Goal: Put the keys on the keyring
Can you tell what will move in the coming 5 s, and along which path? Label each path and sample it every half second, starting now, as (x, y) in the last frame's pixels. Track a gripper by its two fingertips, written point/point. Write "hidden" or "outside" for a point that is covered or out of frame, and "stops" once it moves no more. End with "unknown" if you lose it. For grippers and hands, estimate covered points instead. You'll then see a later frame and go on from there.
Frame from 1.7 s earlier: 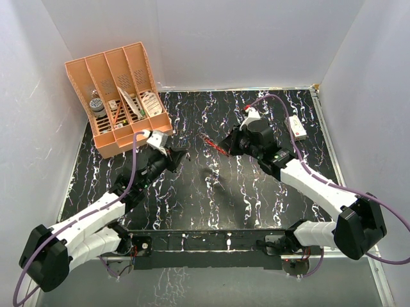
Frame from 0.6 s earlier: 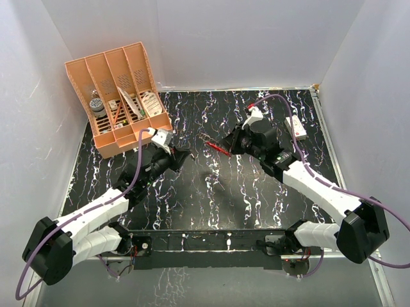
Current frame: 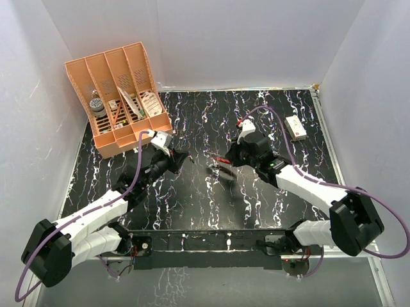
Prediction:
red-handled metal keyring holder: (222, 166) (222, 168) (222, 168) (222, 168) (222, 168) (223, 168) (224, 167) (225, 167) (222, 172) (213, 172) (210, 171)
small key: (191, 159) (191, 159) (192, 159) (192, 159) (192, 160) (192, 160) (192, 160) (194, 160) (198, 161) (202, 163) (205, 164)
robot's left gripper: (188, 152)/(189, 152) (188, 152)/(189, 152) (188, 152)/(189, 153) (189, 153)/(189, 154) (189, 154)/(190, 154) (189, 154)/(190, 154) (189, 154)/(190, 154) (190, 154)/(191, 154) (196, 155)/(197, 155) (201, 157)/(201, 158) (203, 159)/(204, 160)
robot's right gripper: (226, 155)/(227, 155) (224, 168)/(227, 168) (217, 166)/(224, 165) (213, 172)/(218, 171) (212, 175)/(217, 174) (213, 175)/(216, 175) (220, 172)/(220, 172) (226, 165)/(227, 165) (224, 167)/(225, 167) (218, 173)/(219, 172) (217, 175)/(217, 174)

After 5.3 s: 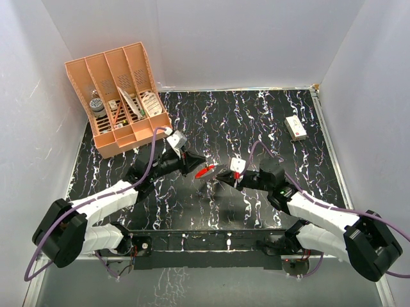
small key: (207, 164) (211, 172) (212, 175) (211, 173) (207, 169) (205, 167) (203, 165) stops
robot's left gripper: (205, 158)/(206, 159) (211, 168)/(211, 169) (212, 173)/(212, 174) (210, 169)/(211, 169) (207, 165)/(208, 166) (204, 163)/(204, 164) (204, 164)/(205, 165) (198, 155)/(199, 156) (196, 157)/(197, 157) (196, 156)/(197, 157) (198, 159)/(199, 159)
robot's right gripper: (215, 177)/(216, 176) (216, 175)/(216, 174) (217, 173)/(217, 172) (213, 173)/(213, 172) (208, 172)/(209, 171) (207, 172)/(208, 171) (206, 171)/(206, 170) (210, 170)/(210, 169) (212, 175)/(215, 172) (212, 166)/(227, 160) (218, 169)/(227, 167)

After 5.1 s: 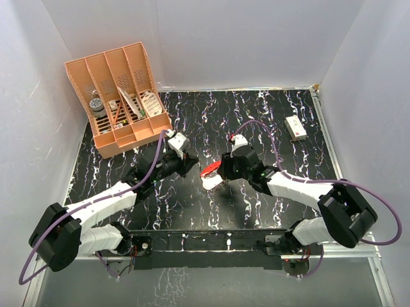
red-handled metal keyring holder: (213, 175) (213, 175) (214, 174) (218, 171) (218, 172) (213, 173) (209, 178) (206, 186) (204, 195) stops
small key: (200, 165) (200, 165) (200, 165) (200, 165) (199, 164) (195, 162) (192, 161) (192, 161) (192, 160) (195, 168) (193, 171)
robot's left gripper: (199, 159)/(199, 159) (199, 159)/(200, 159) (199, 159)/(200, 159) (199, 159)/(200, 159) (198, 159)/(199, 160) (192, 154)/(193, 155) (186, 151)/(187, 151) (179, 145)/(180, 146) (189, 152)/(190, 153) (193, 162)/(194, 162) (191, 164)/(192, 165)
robot's right gripper: (218, 171)/(224, 170) (219, 180)/(227, 179) (224, 178)/(226, 177) (229, 164)/(231, 163) (216, 165)/(229, 161) (204, 167)/(215, 164) (190, 193)/(200, 187) (196, 202)/(207, 193) (206, 182)/(221, 177) (209, 188)/(223, 185) (208, 193)/(219, 191)

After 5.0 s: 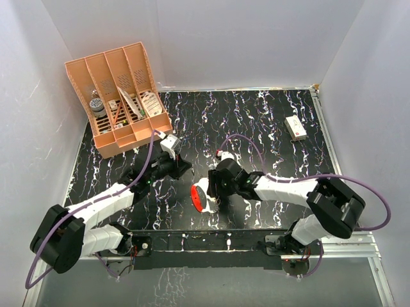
red-handled metal keyring holder: (204, 196) (207, 194) (212, 190) stops
small key: (193, 171) (193, 171) (192, 170) (193, 169) (198, 171) (200, 173) (198, 175) (193, 176) (194, 175) (197, 175) (198, 178)
robot's left gripper: (191, 164)/(192, 164) (191, 164)/(191, 164) (190, 164)/(191, 164) (189, 162)/(190, 162) (198, 165)/(198, 166) (202, 171)/(203, 171) (198, 169)/(199, 170) (189, 170)/(190, 171) (194, 169)/(195, 169) (197, 171)/(198, 171) (200, 175)/(200, 176)
robot's right gripper: (208, 192)/(218, 191) (211, 189)/(214, 188) (213, 175)/(222, 173) (215, 171)/(224, 168) (227, 165)/(236, 164) (228, 164)/(237, 164) (226, 164)/(236, 163) stops

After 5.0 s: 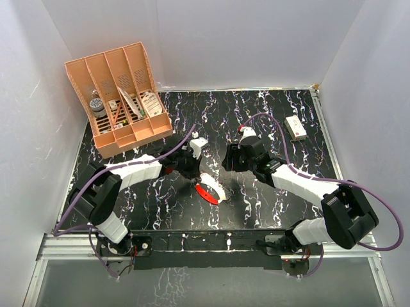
robot's right gripper: (223, 163)/(233, 163) (224, 166)/(234, 165) (221, 171)/(230, 170) (217, 176)/(226, 175) (214, 182)/(223, 180) (211, 184)/(220, 183) stops

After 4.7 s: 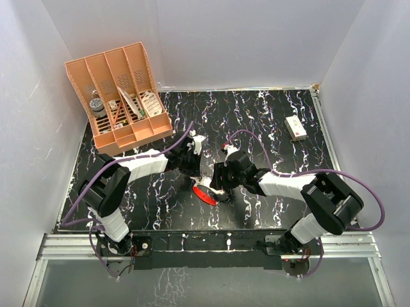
small key: (195, 179) (192, 178) (192, 178) (192, 178) (193, 178) (194, 178) (193, 178) (195, 176) (193, 177) (196, 174) (199, 169)
robot's left gripper: (199, 175)/(200, 175) (198, 176)/(198, 176) (198, 176)/(199, 176) (196, 175)/(197, 175) (197, 175)/(198, 175) (198, 174)/(199, 174) (197, 174)/(198, 174) (198, 171)/(199, 171) (197, 173)/(198, 173) (195, 172)/(196, 172) (197, 153)/(198, 154)
robot's right gripper: (210, 185)/(219, 184) (210, 186)/(218, 184) (209, 186)/(218, 185) (209, 186)/(218, 185) (209, 186)/(218, 185) (209, 186)/(218, 185) (208, 186)/(217, 185) (208, 186)/(217, 185) (208, 186)/(217, 185) (208, 186)/(218, 184) (206, 168)/(218, 165)

